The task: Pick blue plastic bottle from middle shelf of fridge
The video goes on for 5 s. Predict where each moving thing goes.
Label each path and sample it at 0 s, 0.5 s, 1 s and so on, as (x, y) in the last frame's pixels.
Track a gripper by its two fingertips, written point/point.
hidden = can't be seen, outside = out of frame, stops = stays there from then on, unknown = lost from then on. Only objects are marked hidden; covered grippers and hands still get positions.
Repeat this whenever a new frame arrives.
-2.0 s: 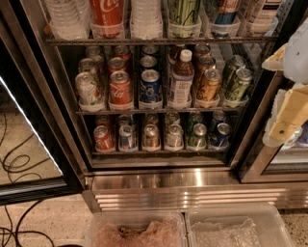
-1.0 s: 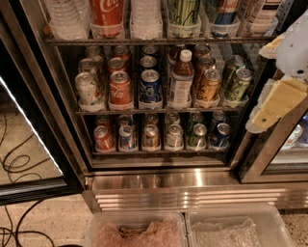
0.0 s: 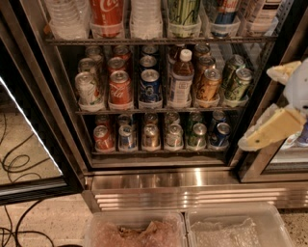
robot gripper: (241, 146)/(268, 71) (226, 140)/(260, 72) (221, 136)/(260, 69) (198, 140)/(247, 82) (178, 137)/(233, 85) (175, 134)/(233, 85) (181, 131)/(244, 95) (201, 131)/(267, 111) (206, 131)/(272, 116) (203, 133)/(267, 115) (199, 136)/(259, 114)

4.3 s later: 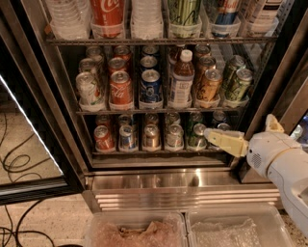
robot gripper: (205, 132)/(269, 115) (200, 135)/(262, 115) (195, 138)/(254, 114) (195, 141)/(252, 117) (204, 146)/(262, 126) (202, 147)/(258, 126) (196, 152)/(247, 125) (187, 159)/(234, 124) (183, 161)/(229, 124) (176, 163)/(222, 124) (162, 169)/(208, 126)

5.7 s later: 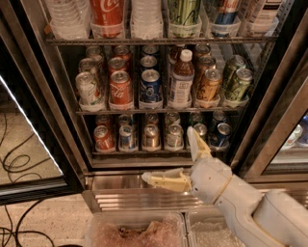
robot gripper: (143, 176)/(190, 128) (145, 171)/(196, 126) (144, 169)/(197, 126) (146, 166)/(206, 126) (146, 163)/(207, 124) (149, 160)/(212, 125) (158, 154)/(223, 126) (154, 153)/(218, 124) (147, 149)/(209, 119) (144, 138)/(209, 114) (146, 133)/(213, 113)

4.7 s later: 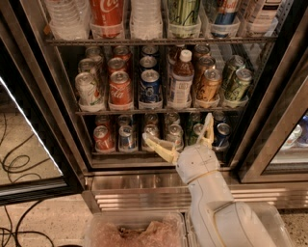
robot gripper: (143, 135)/(210, 114) (147, 133)/(215, 113) (152, 128)/(218, 107) (156, 122)/(219, 99) (161, 116)/(220, 90) (158, 117)/(218, 92) (151, 120)/(210, 94) (148, 119)/(201, 96) (149, 117)/(199, 96) (149, 119)/(201, 96) (150, 113)/(203, 91)

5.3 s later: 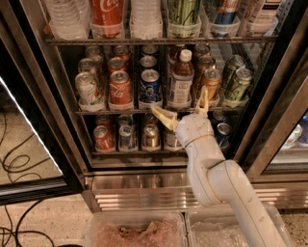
robot gripper: (152, 107)/(205, 86) (154, 103)/(201, 85) (157, 99)/(197, 85) (159, 96)/(195, 84) (161, 94)/(196, 83) (158, 94)/(195, 82) (156, 91)/(195, 79) (157, 88)/(195, 78) (157, 85)/(195, 76) (158, 85)/(194, 76) (160, 84)/(193, 76)

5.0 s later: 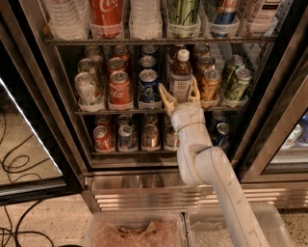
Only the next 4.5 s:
robot gripper: (160, 84)/(193, 76) (164, 83)/(192, 77) (166, 83)/(192, 77) (166, 82)/(192, 76) (165, 80)/(192, 74) (166, 79)/(193, 74) (168, 83)/(196, 79) (168, 82)/(196, 77) stops

